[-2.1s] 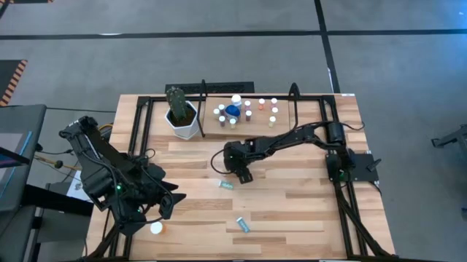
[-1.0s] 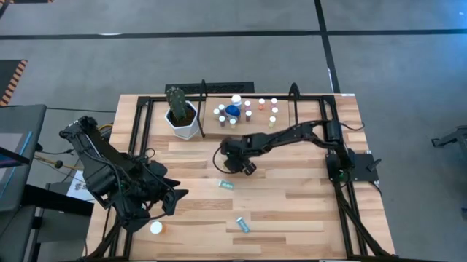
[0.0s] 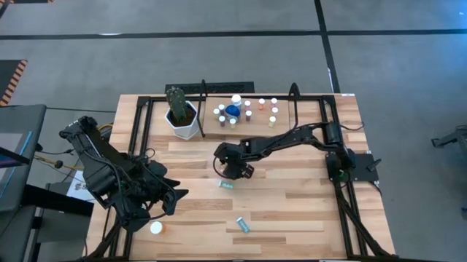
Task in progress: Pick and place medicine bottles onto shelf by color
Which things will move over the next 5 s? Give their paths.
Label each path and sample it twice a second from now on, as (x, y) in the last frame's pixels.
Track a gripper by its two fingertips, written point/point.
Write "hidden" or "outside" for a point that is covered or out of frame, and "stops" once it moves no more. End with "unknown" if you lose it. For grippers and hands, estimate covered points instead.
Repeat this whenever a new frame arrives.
yellow medicine bottle with white cap: (228, 167) hidden hidden hidden (232, 159) hidden hidden (227, 160) (223, 159) hidden (222, 161)
robot's right gripper: (229, 170)/(221, 164) (227, 170)/(219, 164) (221, 164)/(217, 154) (233, 153)/(236, 144) (234, 157)/(240, 149) (231, 159)/(236, 151) (232, 163)/(237, 156) (233, 167)/(238, 159) (233, 164)/(235, 155) (223, 161)/(222, 152) (218, 161)/(218, 152)

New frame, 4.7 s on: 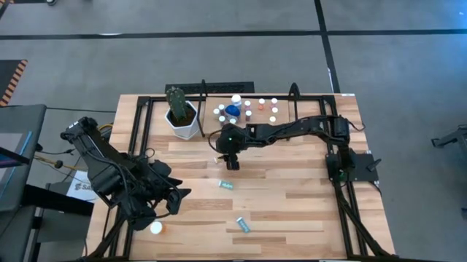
yellow medicine bottle with white cap: (222, 160) (222, 161) (225, 161) (228, 156) (239, 143) (260, 146) (269, 140) (268, 140) (262, 138) stops
robot's left gripper: (183, 182)/(191, 190) (183, 182)/(191, 189) (183, 182)/(191, 189) (183, 181)/(191, 189) (193, 161)/(202, 170) (233, 147)/(239, 159) (256, 143)/(264, 154) (255, 132)/(264, 140) (256, 133)/(264, 140) (258, 135)/(261, 138) (258, 133)/(261, 135)
robot's right gripper: (219, 159)/(219, 149) (220, 162)/(219, 154) (221, 165)/(220, 157) (227, 160)/(227, 156) (231, 147)/(232, 141) (254, 153)/(256, 145) (264, 146)/(265, 138) (262, 144)/(262, 136) (254, 144)/(255, 135) (254, 143)/(255, 135) (264, 145)/(265, 132)

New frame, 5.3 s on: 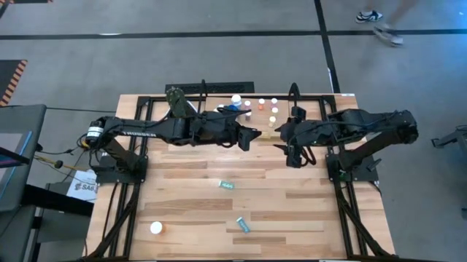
yellow medicine bottle with white cap: (263, 135) (263, 136) (264, 137) (264, 137) (264, 138) (264, 138) (264, 138) (269, 127) (263, 88) (259, 69) (257, 71)
robot's left gripper: (257, 131)/(260, 133) (259, 135)/(262, 136) (259, 134)/(262, 136) (259, 134)/(262, 136) (259, 134)/(261, 136) (259, 135)/(261, 136) (259, 134)/(261, 136) (258, 118)/(264, 125) (252, 101)/(260, 110) (246, 82)/(256, 94) (243, 80)/(251, 95)
robot's right gripper: (273, 146)/(276, 131) (266, 144)/(268, 129) (266, 141)/(267, 132) (266, 141)/(267, 134) (266, 142)/(267, 133) (264, 143)/(265, 134) (264, 142)/(265, 135) (268, 132)/(269, 126) (262, 96)/(266, 90) (256, 78)/(259, 73) (255, 79)/(259, 72)

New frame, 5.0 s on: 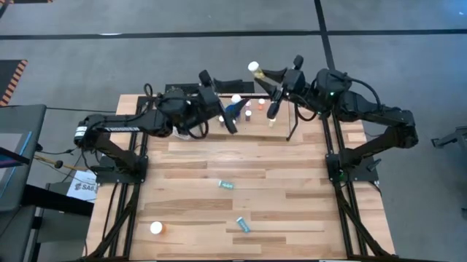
yellow medicine bottle with white cap: (257, 71) (249, 76) (241, 81) (237, 83) (238, 84) (239, 92) (241, 124) (246, 144) (248, 152) (248, 157) (247, 159)
robot's left gripper: (243, 80)/(251, 95) (245, 73)/(251, 86) (247, 74)/(252, 86) (248, 78)/(252, 86) (249, 79)/(251, 83) (248, 88)/(250, 91) (248, 125)/(248, 129) (253, 148)/(252, 151) (259, 161)/(257, 163) (254, 166)/(252, 169) (253, 167)/(251, 169)
robot's right gripper: (255, 79)/(259, 72) (248, 81)/(252, 74) (237, 89)/(240, 82) (236, 88)/(240, 81) (236, 90)/(240, 82) (253, 102)/(259, 89) (255, 120)/(258, 108) (261, 150)/(255, 136) (257, 158)/(250, 144) (251, 163)/(243, 149) (250, 161)/(243, 151)

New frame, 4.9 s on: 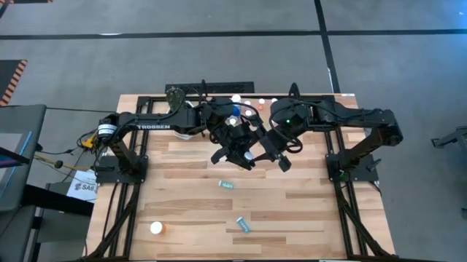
yellow medicine bottle with white cap: (247, 159) (247, 159) (247, 156) (261, 146) hidden hidden hidden hidden hidden hidden hidden
robot's left gripper: (253, 167)/(251, 169) (254, 167)/(251, 169) (258, 162)/(252, 167) (257, 131)/(255, 137) (250, 136)/(247, 140) (237, 121)/(233, 127) (216, 109)/(211, 117) (213, 104)/(208, 112) (213, 105)/(208, 113) (213, 105)/(209, 114) (212, 112)/(209, 120)
robot's right gripper: (250, 161)/(243, 151) (249, 160)/(244, 152) (250, 157)/(246, 150) (265, 144)/(261, 137) (271, 115)/(271, 109) (264, 110)/(265, 105) (259, 115)/(262, 110) (258, 115)/(260, 109) stops

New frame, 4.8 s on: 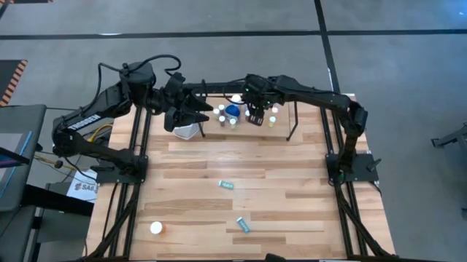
light blue medicine bottle: (243, 225) (243, 225) (243, 225) (243, 225) hidden (243, 225) (244, 225) (246, 225) (246, 225) hidden (241, 162)
robot's left gripper: (213, 109)/(209, 117) (209, 122)/(210, 130) (218, 165)/(222, 175) (215, 207)/(220, 217) (193, 233)/(196, 245) (184, 239)/(185, 253) (184, 237)/(185, 251) (185, 236)/(186, 250) (185, 235)/(186, 248) (186, 233)/(188, 246) (210, 191)/(216, 205)
robot's right gripper: (253, 112)/(257, 102) (267, 133)/(271, 122) (275, 175)/(280, 164) (259, 212)/(266, 202) (235, 225)/(243, 215) (238, 225)/(245, 216) (239, 223)/(247, 213) (242, 221)/(247, 214) (239, 223)/(242, 218) (230, 195)/(233, 189) (233, 157)/(237, 149)

